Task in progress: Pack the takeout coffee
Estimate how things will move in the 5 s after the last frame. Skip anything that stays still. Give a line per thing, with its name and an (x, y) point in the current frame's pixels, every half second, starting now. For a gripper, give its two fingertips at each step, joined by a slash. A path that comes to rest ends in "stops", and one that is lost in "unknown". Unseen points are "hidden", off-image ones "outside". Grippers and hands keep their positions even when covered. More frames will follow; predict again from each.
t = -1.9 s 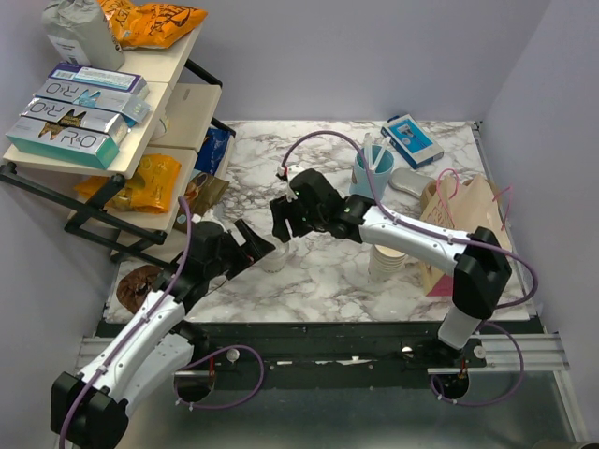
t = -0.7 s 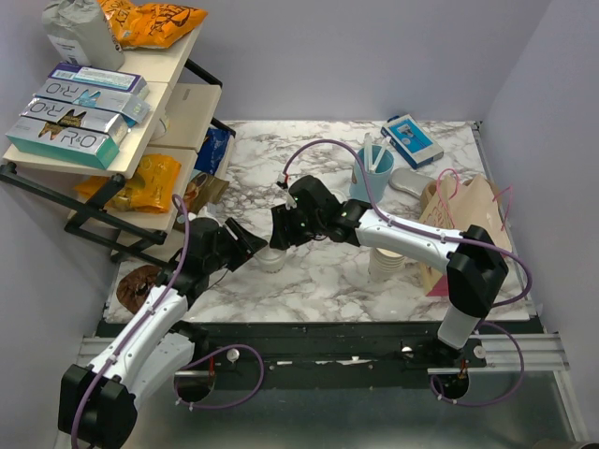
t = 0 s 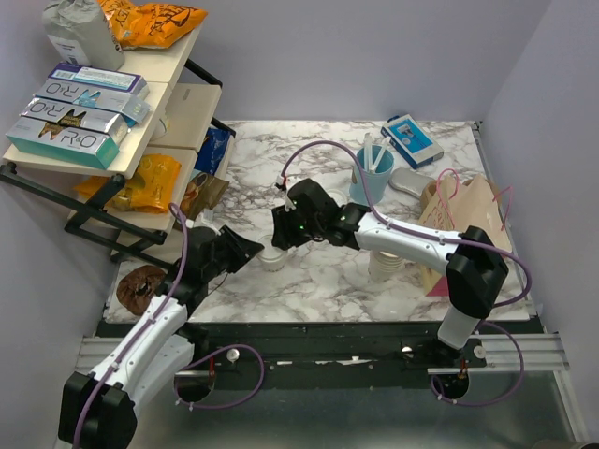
white plastic cup lid: (271, 247) (271, 249) (273, 249) (273, 249) (272, 249) (270, 248) (270, 249) (270, 252) (270, 254) (270, 254) (277, 259)
robot's left gripper: (256, 252)/(262, 246) (251, 259)/(264, 248) (245, 259)/(264, 243) (242, 258)/(262, 242) (245, 254)/(262, 241) (252, 251)/(262, 241) (253, 250)/(263, 241) (245, 261)/(265, 245) (242, 261)/(262, 246) (249, 268)/(265, 253) (256, 264)/(272, 249)
robot's right gripper: (272, 244)/(284, 239) (270, 242)/(283, 235) (263, 230)/(284, 222) (270, 230)/(288, 223) (272, 236)/(281, 232) (272, 237)/(279, 234) (272, 238)/(282, 236) (269, 246)/(286, 239) (262, 241)/(280, 233) (265, 246)/(281, 239) (274, 253)/(291, 247)

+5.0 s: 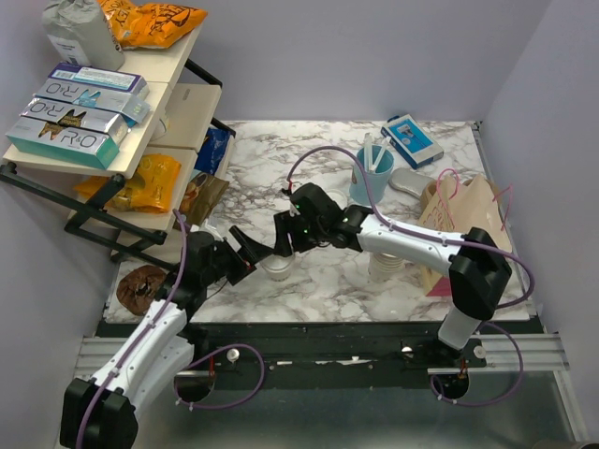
white paper coffee cup: (277, 264) (276, 264) (274, 264) (271, 263) (268, 263) (268, 263) (268, 263) (266, 259) (272, 257) (280, 256) (286, 252)
white plastic cup lid: (277, 259) (275, 258) (274, 257) (270, 257) (267, 257) (268, 258) (268, 259) (267, 256) (275, 253) (286, 249) (313, 233)
robot's left gripper: (256, 264)/(272, 249) (258, 254)/(275, 239) (251, 252)/(269, 237) (241, 253)/(261, 238) (240, 251)/(260, 237) (247, 253)/(265, 241) (251, 252)/(265, 243) (249, 255)/(264, 245) (243, 255)/(262, 244) (245, 262)/(265, 249) (258, 261)/(273, 252)
robot's right gripper: (274, 253)/(291, 247) (278, 257)/(295, 252) (273, 247)/(290, 240) (268, 253)/(278, 239) (261, 251)/(269, 231) (278, 249)/(296, 241) (271, 255)/(286, 250) (271, 252)/(277, 250) (276, 245)/(280, 243) (282, 243)/(286, 241) (332, 220)/(336, 218)

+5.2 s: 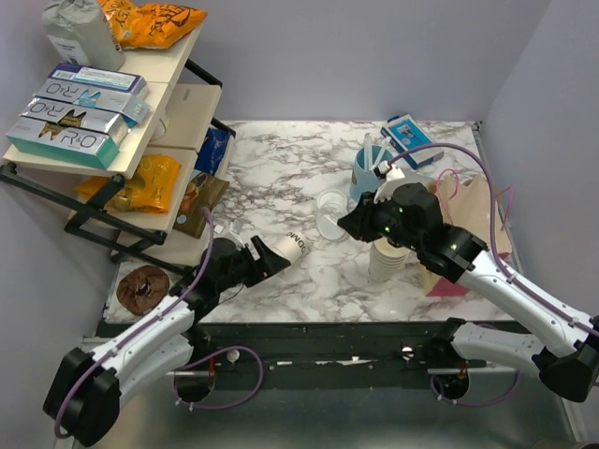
white paper coffee cup: (288, 250) (288, 243) (271, 251) (256, 269) (269, 272) stops
white plastic cup lid: (331, 224) (336, 226) (339, 229) (342, 232) (346, 234) (334, 240) (295, 259) (279, 263) stops
robot's left gripper: (272, 268)/(288, 260) (281, 249)/(286, 247) (270, 242)/(270, 242) (267, 274)/(267, 274) (276, 271)/(293, 276) (267, 256)/(300, 262) (229, 266)/(260, 261) (233, 268)/(259, 258) (238, 270)/(264, 258) (241, 267)/(267, 255) (245, 270)/(270, 258)
robot's right gripper: (340, 220)/(345, 219) (343, 225)/(347, 224) (346, 226)/(350, 225) (349, 231)/(353, 229) (352, 234)/(357, 232) (348, 236)/(352, 234) (295, 251)/(298, 249) (282, 257)/(286, 255) (280, 258)/(289, 255) (283, 259)/(294, 255) (282, 262)/(293, 257)

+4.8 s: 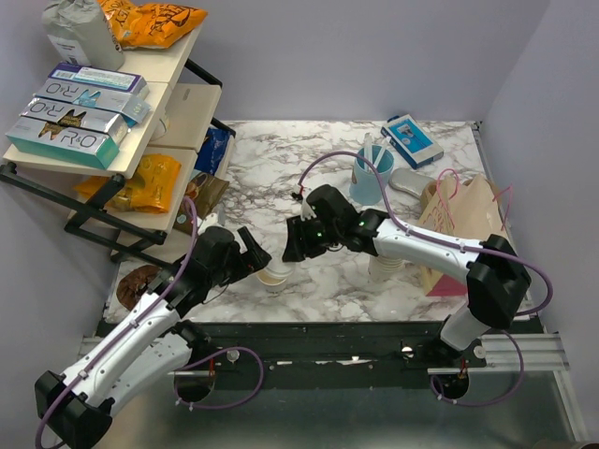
white plastic cup lid: (278, 264) (274, 268) (271, 272) (270, 273) stops
robot's left gripper: (243, 268)/(268, 255) (248, 269)/(272, 257) (250, 271)/(269, 260) (251, 272)/(266, 263) (254, 273)/(264, 265) stops
robot's right gripper: (283, 260)/(294, 255) (280, 265)/(291, 261) (275, 269)/(285, 262) (276, 272)/(288, 265) (272, 270)/(283, 263) (269, 269)/(281, 260) (267, 268)/(278, 257) (263, 269)/(278, 255) (266, 267)/(291, 257) (272, 281)/(295, 281) (270, 276)/(289, 280)

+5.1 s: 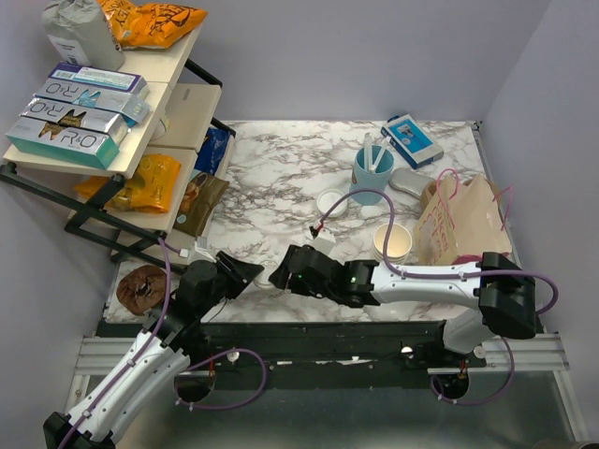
white paper coffee cup: (268, 277) (267, 275) (266, 274) (263, 269) (272, 248) (285, 227) (273, 203) (267, 199) (269, 204) (273, 205) (279, 204)
white plastic cup lid: (267, 274) (266, 272) (265, 271) (262, 267) (271, 246) (284, 226) (273, 201) (267, 196) (268, 201) (272, 202) (278, 200)
robot's left gripper: (255, 275)/(261, 269) (254, 274)/(261, 267) (253, 280)/(264, 269) (244, 290)/(264, 275) (236, 283)/(257, 267) stops
robot's right gripper: (271, 277)/(288, 282) (272, 277)/(281, 281) (275, 269)/(282, 270) (271, 260)/(278, 259) (283, 252)/(289, 251) (294, 237)/(298, 236) (290, 203)/(293, 204) (275, 209)/(278, 211) (278, 214)/(280, 216) (282, 212)/(285, 213) (284, 211)/(290, 215)

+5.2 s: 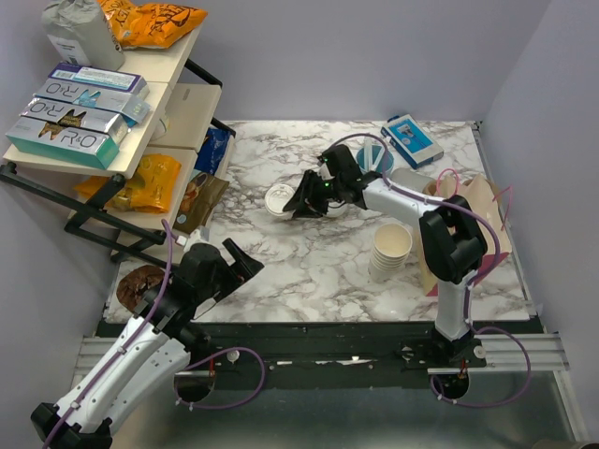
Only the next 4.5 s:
paper bag with pink handles: (461, 236) (461, 236) (461, 236) (461, 236) (463, 238) (466, 245) (469, 252) stops
robot's left gripper: (239, 281)/(261, 265) (240, 281)/(263, 265) (241, 274)/(264, 260) (249, 257)/(274, 248) stops
robot's right gripper: (285, 210)/(294, 216) (290, 201)/(304, 209) (321, 155)/(348, 156) (394, 126)/(429, 129) (404, 155)/(435, 159) (421, 191)/(449, 194) (426, 189)/(448, 190) (425, 192)/(436, 192) stops

